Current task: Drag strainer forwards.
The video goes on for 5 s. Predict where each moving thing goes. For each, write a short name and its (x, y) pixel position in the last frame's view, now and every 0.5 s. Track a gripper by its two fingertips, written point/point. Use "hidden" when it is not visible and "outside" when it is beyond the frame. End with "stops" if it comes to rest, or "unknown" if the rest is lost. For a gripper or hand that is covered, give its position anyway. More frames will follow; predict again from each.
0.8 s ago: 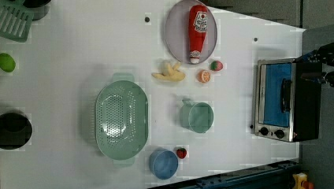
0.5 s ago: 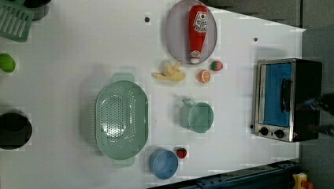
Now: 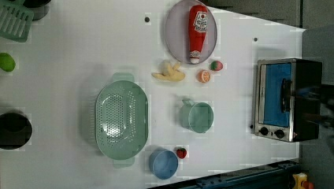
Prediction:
green oval strainer: (122, 120) (122, 120) (122, 120) (122, 119) (123, 117) (123, 112) (120, 100) (117, 82) (117, 67) (119, 59) (120, 49)
black robot gripper: (292, 93)/(303, 117) (205, 99)/(220, 122) (151, 99)/(164, 125) (133, 97)/(141, 124) (121, 91)/(127, 117) (111, 79)/(117, 106) (111, 65)/(116, 93) (114, 49)/(117, 77) (116, 34)/(118, 63) (120, 22)/(121, 52) (130, 6)/(128, 33)

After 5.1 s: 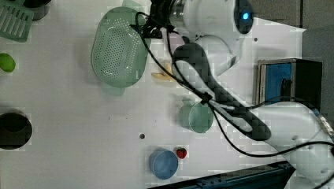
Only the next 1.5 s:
black robot gripper: (133, 0)/(130, 26) (180, 9)/(192, 41) (263, 27)/(279, 57) (297, 47)/(309, 75)

